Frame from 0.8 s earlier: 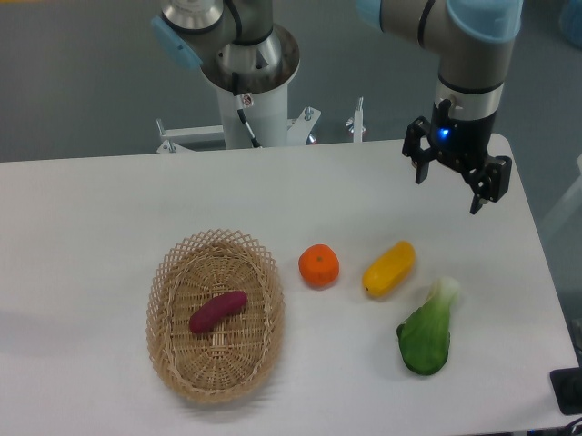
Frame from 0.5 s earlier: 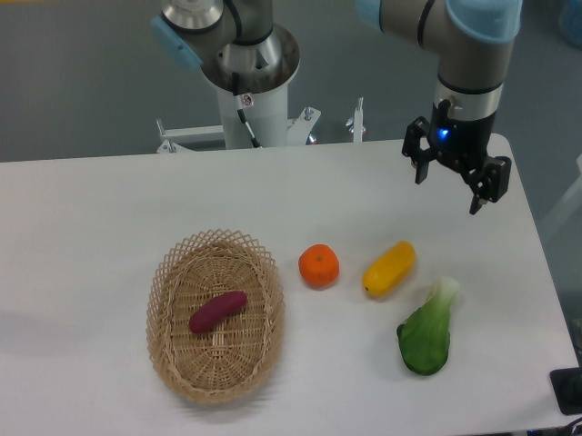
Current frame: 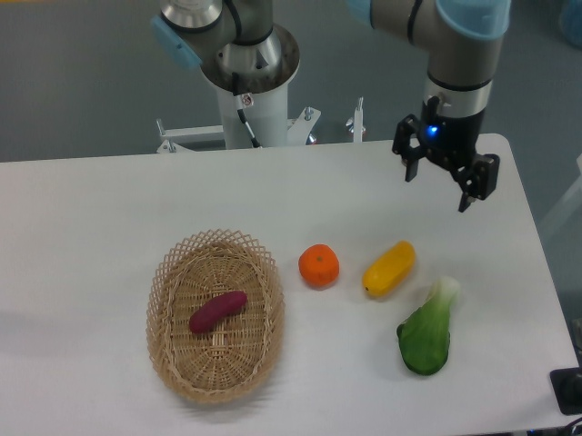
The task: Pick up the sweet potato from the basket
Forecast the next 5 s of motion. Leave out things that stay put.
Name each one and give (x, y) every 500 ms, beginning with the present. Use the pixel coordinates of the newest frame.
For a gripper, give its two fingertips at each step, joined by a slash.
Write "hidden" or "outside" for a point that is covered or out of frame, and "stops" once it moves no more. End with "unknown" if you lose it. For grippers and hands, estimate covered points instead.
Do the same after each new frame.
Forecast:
purple sweet potato: (218, 311) (218, 311) (218, 311) (218, 311) (218, 311) (218, 311) (222, 315) (229, 323) (244, 326) (331, 290) (417, 255)
gripper: (465, 206)/(415, 178) (407, 223)/(354, 200) (314, 282)/(262, 260) (262, 304)/(220, 275) (234, 312)/(199, 279) (232, 319)/(199, 287) (231, 319)/(208, 297) (222, 312)/(216, 307) (248, 327)/(241, 322) (356, 292)/(347, 287) (441, 249)/(432, 245)

